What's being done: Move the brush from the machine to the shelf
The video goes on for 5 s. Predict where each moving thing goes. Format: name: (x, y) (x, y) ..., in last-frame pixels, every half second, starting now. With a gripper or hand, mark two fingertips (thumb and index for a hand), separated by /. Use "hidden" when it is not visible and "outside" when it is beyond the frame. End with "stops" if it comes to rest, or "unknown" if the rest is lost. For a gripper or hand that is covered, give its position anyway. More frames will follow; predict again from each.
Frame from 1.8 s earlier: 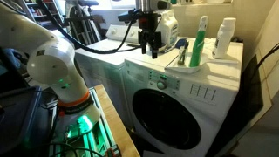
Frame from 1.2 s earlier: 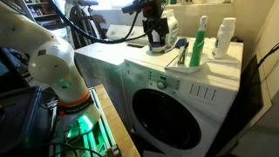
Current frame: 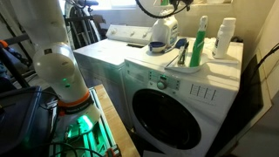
blue scrub brush: (177, 46) (177, 46) (177, 46) (177, 46) (177, 46) (177, 46) (178, 46) (181, 46) (184, 47) stops
gripper: (188, 11)/(177, 10) (185, 17)/(175, 16) (189, 33)/(180, 30) (188, 36)/(180, 33) (185, 47)/(178, 44) (181, 48)/(176, 43) (177, 48)/(174, 43) (181, 49)/(178, 44) (191, 48)/(186, 45) (189, 43)/(183, 40) (188, 48)/(180, 45)

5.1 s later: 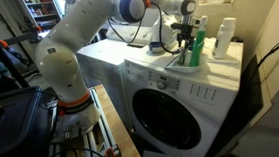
blue scrub brush: (184, 48) (184, 46) (184, 44) (188, 39) (180, 49) (180, 49) (180, 49) (180, 49) (180, 49) (181, 48) (181, 45)
gripper: (187, 50)/(180, 48) (184, 50)/(181, 50) (185, 46)/(183, 45) (187, 29)/(185, 28) (185, 24)/(183, 23) (181, 42)/(175, 40) (183, 53)/(176, 50) (175, 51)/(170, 49) (177, 53)/(170, 50) (173, 55)/(170, 52) (172, 51)/(171, 50)

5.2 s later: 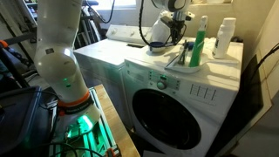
blue scrub brush: (181, 44) (184, 39) (186, 32) (189, 22) (192, 12) (196, 1) hidden hidden hidden (196, 0) (195, 1)
human hand: outside outside outside outside outside outside outside outside outside (6, 54)/(12, 58) (18, 54)/(27, 59)
gripper: (175, 46)/(173, 44) (179, 34)/(177, 32) (184, 26)/(182, 24) (188, 16)/(186, 13) (189, 3)/(187, 1) outside outside outside outside outside (186, 2)/(183, 2)

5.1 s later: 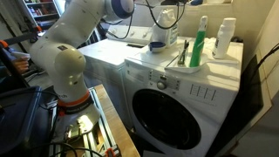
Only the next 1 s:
human hand: (20, 54)/(29, 59) (14, 45)/(20, 49) outside
gripper: (186, 3)/(183, 3) (186, 3)/(182, 3) outside

